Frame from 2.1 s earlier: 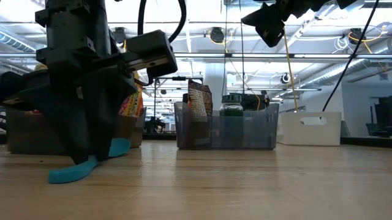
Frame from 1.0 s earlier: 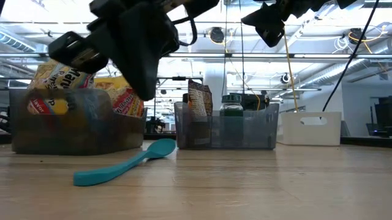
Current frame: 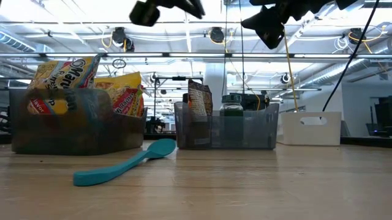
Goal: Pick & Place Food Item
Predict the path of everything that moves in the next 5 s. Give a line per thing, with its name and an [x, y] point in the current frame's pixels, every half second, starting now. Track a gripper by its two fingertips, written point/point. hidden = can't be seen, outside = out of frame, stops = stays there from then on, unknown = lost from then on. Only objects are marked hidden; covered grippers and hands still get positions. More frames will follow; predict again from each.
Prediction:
teal spoon: [126, 164] [126, 164] [126, 164] [126, 164] [126, 164] [126, 164] [126, 164] [126, 164] [126, 164] [126, 164] [115, 162]
robot's left gripper: [200, 19]/[202, 16] [221, 6]/outside outside [178, 9]/outside [158, 56]/[188, 39] [132, 112]/[167, 100] [132, 143]/[163, 137] [134, 151]/[163, 148] [139, 155]/[168, 152] [138, 162]/[168, 159] [159, 130]/[187, 124]
robot's right gripper: [249, 0]/[242, 22] [245, 5]/[240, 25] [246, 6]/[241, 26] [246, 6]/[241, 26] [247, 8]/[242, 28] [248, 10]/[243, 30] [250, 14]/[245, 33] stops

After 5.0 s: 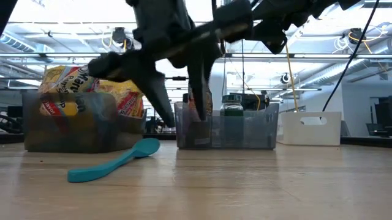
teal spoon: [115, 162] [115, 162] [115, 162] [115, 162] [134, 165] [144, 166] stops
robot's left gripper: [159, 130]/[187, 124] [142, 133]/[173, 128] [97, 151]/[132, 150] [101, 178]/[139, 178] [120, 181]/[123, 181] [141, 145]/[141, 145] [148, 132]/[154, 131] [160, 129]/[171, 126] [165, 133]/[201, 123] [164, 145]/[200, 138] [151, 167]/[189, 163]
robot's right gripper: [249, 16]/[244, 35] [249, 17]/[245, 35] [249, 17]/[245, 36] [251, 18]/[247, 37] [251, 18]/[247, 37] [250, 19]/[246, 37] [249, 16]/[245, 36] [249, 16]/[245, 36] [243, 27]/[241, 43] [240, 31]/[239, 46] [240, 31]/[240, 46]

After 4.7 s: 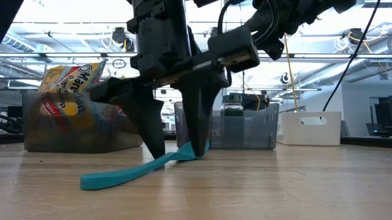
teal spoon: [146, 166] [146, 166] [144, 166] [134, 164] [123, 128] [150, 84] [186, 40] [210, 12] [216, 10] [222, 7] [223, 6]
robot's left gripper: [159, 161]/[196, 156] [148, 173]/[177, 172] [147, 187]/[163, 188] [151, 186]/[156, 187] [148, 141]/[151, 140] [187, 28]/[189, 26] [205, 11]/[207, 10] [213, 8]/[215, 6] [221, 2]/outside outside [225, 3]/outside
robot's right gripper: [240, 31]/[240, 46] [240, 31]/[239, 47] [240, 31]/[239, 47] [241, 34]/[241, 49] [244, 32]/[244, 46] [249, 6]/[250, 22] [227, 11]/[232, 26] [216, 13]/[221, 28] [215, 2]/[218, 18] [216, 8]/[216, 9] [217, 6]/[217, 6]

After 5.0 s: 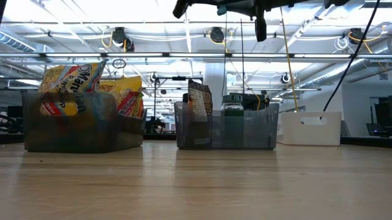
teal spoon: [223, 6] [243, 6] [259, 7] [271, 23] [285, 55] [288, 85] [302, 105] [307, 115] [308, 125] [306, 127] [306, 130]
robot's left gripper: [225, 3]/outside outside outside outside outside outside outside outside stops
robot's right gripper: [217, 6]/[217, 6] [237, 7]/[237, 7] [256, 11]/[256, 11] [266, 29]/[266, 29] [286, 62]/[286, 62] [286, 96]/[287, 96] [299, 114]/[299, 114] [304, 122]/[304, 122] [305, 131]/[306, 132] [303, 133]/[305, 134] [298, 128]/[308, 133]

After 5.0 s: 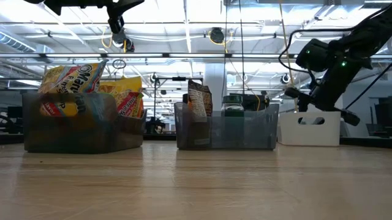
robot's left gripper: outside [145, 1]/outside [147, 3]/outside [145, 5]/outside outside [151, 10]/outside [155, 13]/outside stops
robot's right gripper: [298, 128]/[308, 133] [282, 81]/[288, 88] [272, 4]/[271, 15] outside [200, 12]/[204, 22] [219, 59]/[226, 68] [235, 100]/[240, 105] [238, 121]/[243, 124] [239, 126]/[246, 126] [238, 117]/[245, 118] [239, 123]/[247, 125]

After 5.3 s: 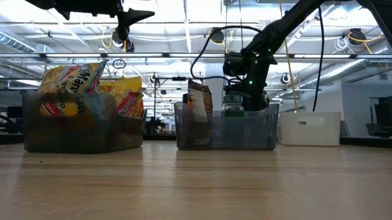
small spice jar with orange label: hidden hidden hidden hidden hidden hidden hidden [239, 82] [223, 35] [218, 39] [216, 56]
robot's right gripper: [240, 127]/[248, 129] [244, 130]/[252, 130] [241, 131]/[249, 132] [233, 128]/[241, 130] [235, 129]/[241, 130] [238, 130]/[244, 132] [239, 119]/[245, 121] [241, 76]/[247, 80] [228, 20]/[232, 29] [217, 27]/[220, 36] [211, 43]/[213, 52]

